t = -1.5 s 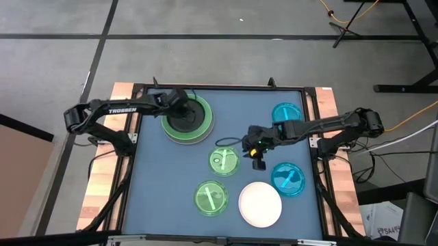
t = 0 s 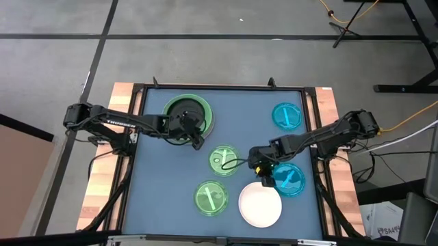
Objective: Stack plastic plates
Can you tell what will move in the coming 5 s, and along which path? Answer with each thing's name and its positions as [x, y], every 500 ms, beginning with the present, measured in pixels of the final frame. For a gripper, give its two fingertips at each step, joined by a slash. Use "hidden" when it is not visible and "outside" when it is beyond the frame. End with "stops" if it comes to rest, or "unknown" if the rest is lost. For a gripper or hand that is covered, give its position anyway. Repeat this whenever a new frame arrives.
white plate: [260, 204] [260, 204] [260, 204] [260, 204] [260, 204] [261, 204] [261, 205] [262, 205] [257, 198] [242, 171] [232, 145]
robot's left gripper: [201, 130]/[204, 132] [201, 130]/[204, 133] [201, 130]/[204, 133] [201, 130]/[204, 133] [201, 130]/[204, 133] [202, 130]/[204, 133] [202, 130]/[204, 133] [202, 130]/[204, 133] [202, 130]/[204, 133] [208, 128]/[210, 130] [209, 121]/[211, 123]
robot's right gripper: [256, 177]/[256, 174] [260, 184]/[259, 180] [259, 183]/[259, 179] [259, 185]/[258, 182] [259, 186]/[258, 182] [258, 185]/[258, 185] [258, 185]/[258, 185] [257, 184]/[257, 184] [254, 177]/[254, 177] [246, 150]/[246, 150] [241, 128]/[241, 128]

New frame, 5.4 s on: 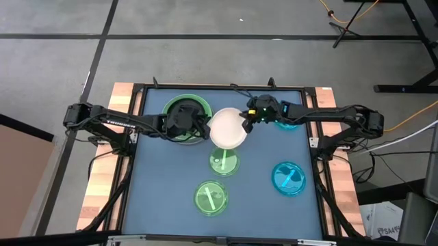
white plate: [228, 128] [227, 120] [225, 119] [223, 118] [223, 117] [222, 118] [222, 119] [222, 117] [208, 113] [194, 108] [190, 109]
robot's left gripper: [208, 115]/[211, 117] [207, 110]/[210, 112] [207, 110]/[210, 112] [207, 110]/[210, 111] [206, 109]/[208, 109] [207, 109]/[208, 109] [206, 108]/[207, 109] [205, 106]/[206, 106] [200, 98]/[200, 98] [180, 98]/[180, 98] [175, 101]/[175, 101]
robot's right gripper: [241, 114]/[241, 114] [241, 107]/[241, 107] [239, 106]/[239, 106] [238, 106]/[238, 106] [238, 106]/[238, 106] [238, 106]/[238, 105] [236, 109]/[238, 107] [242, 106]/[244, 103] [256, 111]/[258, 108] stops

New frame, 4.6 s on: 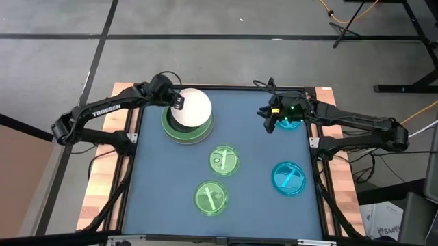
robot's left gripper: [177, 98]/[177, 98] [175, 101]/[175, 101] [173, 102]/[173, 102] [174, 103]/[175, 103] [175, 104]/[176, 104] [174, 104]/[178, 105] [173, 102]/[178, 103] [181, 107]/[185, 109] [192, 130]/[196, 132] [199, 151]/[203, 154] [211, 170]/[215, 172]

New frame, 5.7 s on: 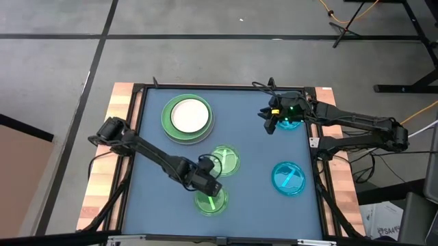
translucent green plate: [211, 197] [211, 197] [211, 197] [211, 197] [211, 197] [212, 197] [213, 196] [215, 190] [217, 167] [215, 138] [199, 113]
robot's left gripper: [210, 178]/[214, 181] [196, 180]/[200, 184] [197, 183]/[201, 187] [197, 184]/[201, 188] [198, 185]/[201, 187] [199, 186]/[199, 186] [200, 185]/[200, 186] [204, 176]/[204, 176] [206, 151]/[206, 151] [203, 127]/[203, 127] [187, 104]/[187, 104]

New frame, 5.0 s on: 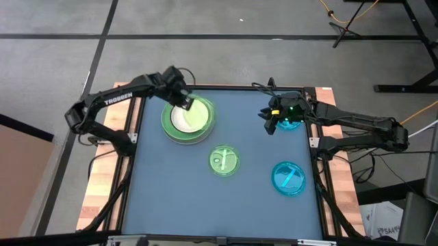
robot's left gripper: [187, 104]/[187, 104] [181, 100]/[181, 100] [179, 106]/[179, 106] [178, 106]/[178, 106] [177, 105]/[179, 106] [177, 105]/[180, 106] [195, 107]/[197, 109] [218, 126]/[219, 128] [219, 132]/[220, 135] stops
robot's right gripper: [259, 114]/[261, 111] [259, 114]/[261, 111] [260, 115]/[262, 112] [260, 115]/[262, 112] [260, 115]/[262, 112] [260, 115]/[262, 112] [261, 112]/[263, 109] [268, 99]/[271, 97] [281, 92]/[284, 90] [279, 98]/[281, 95] [282, 104]/[283, 101]

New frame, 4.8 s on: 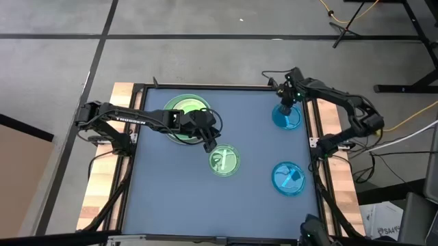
robot's right gripper: [281, 103]/[283, 99] [281, 105]/[282, 102] [281, 104]/[282, 101] [279, 106]/[280, 103] [280, 110]/[280, 107] stops

